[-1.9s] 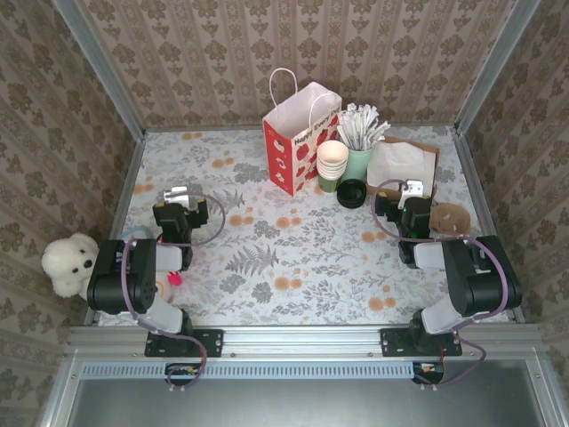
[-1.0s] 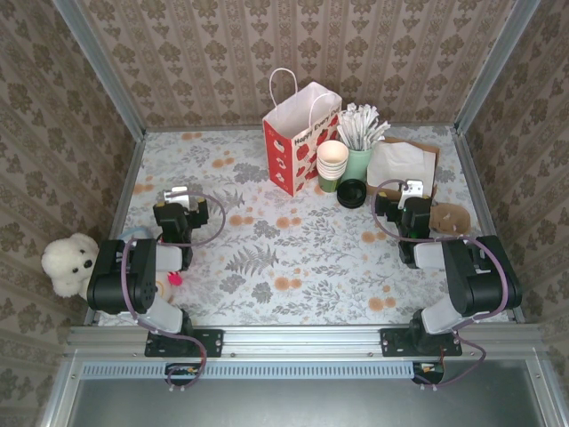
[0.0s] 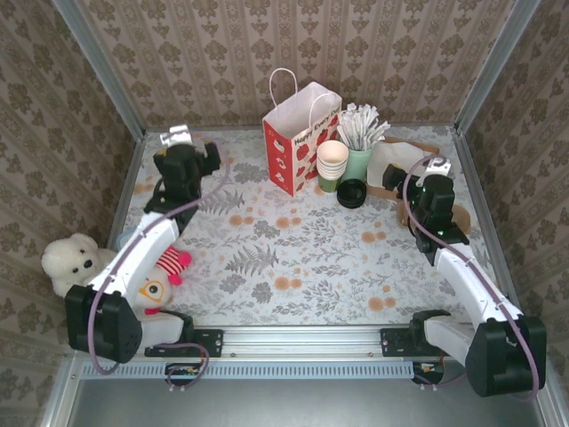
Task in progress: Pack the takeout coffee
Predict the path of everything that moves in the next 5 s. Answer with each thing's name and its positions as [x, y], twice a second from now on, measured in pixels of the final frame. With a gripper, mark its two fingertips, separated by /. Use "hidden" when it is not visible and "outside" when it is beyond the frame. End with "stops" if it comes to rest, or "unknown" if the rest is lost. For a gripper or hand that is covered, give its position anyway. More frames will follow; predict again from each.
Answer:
green paper cup: [332, 159] [332, 159] [332, 159] [332, 159] [333, 155] [336, 146] [331, 154] [311, 190] [297, 213] [297, 217] [297, 218]
robot's left gripper: [169, 153]/[205, 145] [225, 157]/[257, 147] [241, 178]/[270, 170] [240, 179]/[269, 171] [239, 178]/[267, 170] [241, 179]/[268, 171] [241, 178]/[266, 168] [237, 182]/[261, 169] [238, 191]/[262, 177] [241, 196]/[265, 181] [249, 193]/[276, 184]
robot's right gripper: [393, 167]/[424, 176] [369, 153]/[394, 166] [341, 151]/[354, 157] [344, 152]/[351, 155] [347, 155]/[348, 155] [348, 150]/[348, 150] [359, 135]/[360, 135] [323, 188]/[323, 188] [312, 205]/[312, 205] [312, 210]/[313, 210] [317, 191]/[339, 196]

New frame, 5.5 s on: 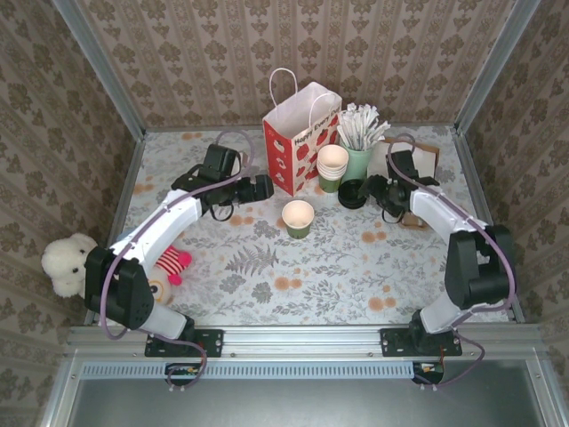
black cup lid: [352, 192] [352, 192] [351, 191] [351, 191] [346, 186] [337, 171] [329, 157] [322, 149] [315, 149] [309, 154] [311, 159]
robot's left gripper: [239, 195]/[268, 189] [227, 198]/[254, 185] [233, 197]/[260, 187] [238, 195]/[263, 186] [238, 183]/[263, 179] [274, 169]/[300, 175] [291, 158]/[307, 160] [289, 156]/[309, 158] [291, 161]/[308, 161] [303, 158]/[305, 158] [303, 158]/[306, 159]
robot's right gripper: [366, 192]/[385, 205] [360, 188]/[369, 193] [361, 191]/[367, 193] [362, 190]/[364, 191] [374, 191]/[375, 192] [350, 170]/[351, 170] [338, 156]/[339, 157] [338, 155]/[339, 155] [332, 155]/[333, 155] [321, 155]/[332, 157] [326, 147]/[344, 139]

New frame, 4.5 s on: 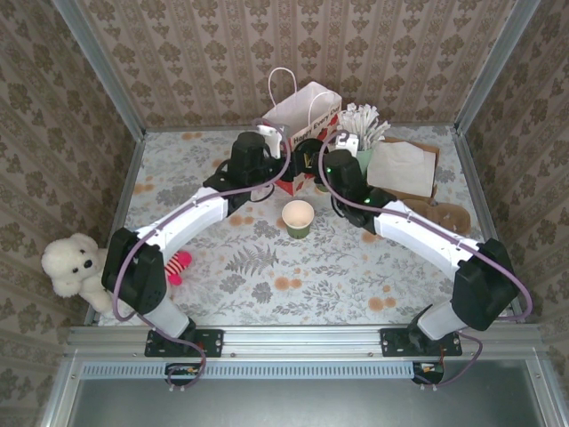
black cup lid: [309, 154] [311, 159] [315, 160] [318, 161] [322, 162] [306, 171] [294, 181] [290, 184] [283, 186] stops
robot's left gripper: [303, 158]/[306, 158] [303, 158]/[306, 159] [309, 162]/[311, 163] [312, 162]/[314, 164] [280, 148]/[297, 158] [246, 126]/[267, 125] [246, 141]/[259, 146] [255, 153]/[255, 163] [267, 169]/[264, 177] [271, 179]/[271, 185] [272, 183]/[271, 184]
robot's right gripper: [321, 155]/[332, 157] [326, 147]/[345, 139] [324, 160]/[337, 150] [328, 156]/[329, 156] [334, 152]/[334, 151] [313, 157]/[313, 155] [296, 174]/[296, 173] [292, 181]/[292, 180] [284, 185]/[284, 185] [277, 185]/[277, 185] [275, 186]/[275, 186]

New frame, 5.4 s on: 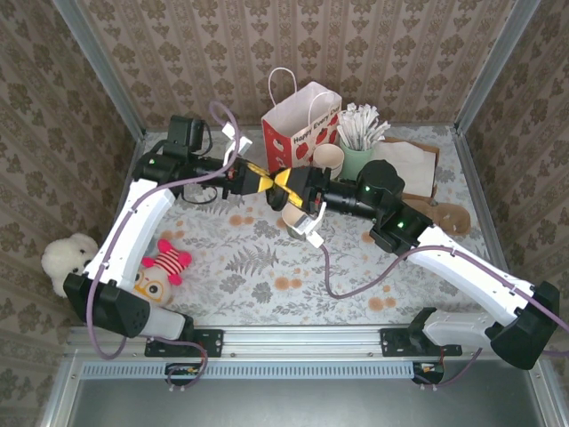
black cup lid: [280, 189] [278, 191] [284, 201] [289, 205] [293, 208] [296, 211] [297, 212] [297, 213] [297, 212] [298, 211] [300, 216]
robot's left gripper: [272, 182]/[272, 182] [265, 185]/[265, 185] [270, 198]/[270, 198] [284, 203]/[284, 203] [285, 205]/[285, 205] [285, 209]/[285, 209] [286, 209]/[286, 209] [287, 210]/[287, 210] [288, 209]/[288, 209] stops
robot's right gripper: [278, 187]/[277, 179] [317, 172]/[349, 149] [319, 193]/[347, 203] [315, 207]/[336, 218] [321, 208]/[340, 222] [318, 205]/[337, 220] [312, 211]/[328, 226] [312, 211]/[327, 225] [315, 211]/[331, 224] [313, 211]/[329, 224] [313, 203]/[326, 214]

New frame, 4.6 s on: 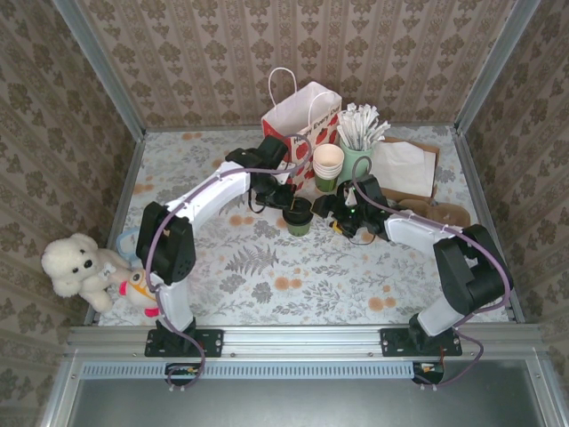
green paper cup: [298, 218] [301, 224] [303, 228] [305, 230] [305, 229] [300, 222] [298, 217] [295, 213] [294, 211] stops
black cup lid: [298, 211] [300, 218] [303, 222] [305, 223] [304, 222] [300, 215] [297, 210] [295, 206] [294, 204] stops
robot's left gripper: [289, 208]/[289, 208] [292, 211]/[293, 212] [294, 214]/[294, 214] [298, 216]/[298, 216] [295, 215]/[295, 215] [289, 211]/[289, 211] [283, 202]/[283, 202] stops
robot's right gripper: [313, 210]/[330, 224] [313, 203]/[325, 214] [312, 209]/[324, 220] [313, 212]/[324, 221] [311, 208]/[322, 217] [315, 191]/[332, 205] [308, 204]/[325, 219] [303, 208]/[317, 225] [301, 213]/[315, 229] stops

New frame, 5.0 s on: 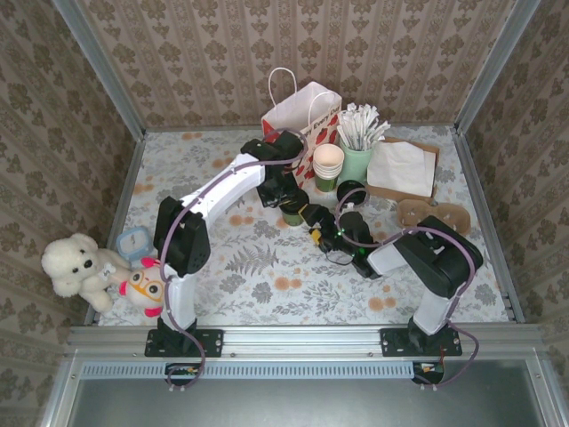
green paper cup: [294, 208] [294, 216] [294, 220] [296, 220] [296, 220] [297, 219] [300, 217] [303, 216] stops
black cup lid: [294, 201] [294, 209] [294, 214] [295, 213] [296, 213] [297, 212] [299, 211] [302, 210] stops
robot's left gripper: [283, 203]/[283, 203] [281, 208]/[281, 208] [284, 209]/[284, 209] [285, 209]/[285, 209] [286, 209]/[286, 209] [287, 210]/[287, 210] [291, 205]/[291, 205] [291, 203]/[296, 203] [292, 199]/[305, 199] [249, 204]/[278, 195] [249, 216]/[275, 205]
robot's right gripper: [301, 211]/[311, 230] [332, 187]/[348, 204] [311, 211]/[327, 223] [310, 207]/[327, 220] [310, 207]/[326, 221] [310, 208]/[325, 223] [311, 205]/[329, 219] [309, 207]/[327, 220] [310, 209]/[331, 222] [309, 205]/[333, 213] [299, 202]/[329, 207]

